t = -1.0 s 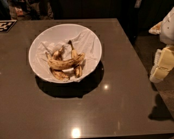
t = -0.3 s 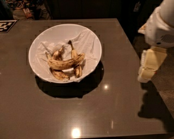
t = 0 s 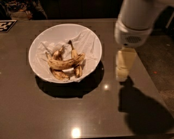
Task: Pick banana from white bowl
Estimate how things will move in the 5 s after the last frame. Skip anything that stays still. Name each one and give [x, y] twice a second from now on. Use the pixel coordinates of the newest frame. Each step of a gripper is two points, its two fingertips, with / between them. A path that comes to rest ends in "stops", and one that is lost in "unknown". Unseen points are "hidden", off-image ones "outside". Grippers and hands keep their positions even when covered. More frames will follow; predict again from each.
spotted yellow banana: [66, 62] [66, 62] [66, 62] [66, 62] [66, 62] [66, 62] [66, 62] [66, 63] [66, 63] [67, 63] [70, 62]
robot gripper: [121, 80]/[119, 31] [102, 78]/[101, 32] [98, 77]/[97, 33] [90, 75]/[87, 35] [85, 74]/[82, 38] [82, 71]/[79, 44] [79, 71]/[76, 46] [76, 72]/[74, 50] [74, 73]/[73, 54] [74, 69]/[73, 59] [76, 68]/[75, 59]

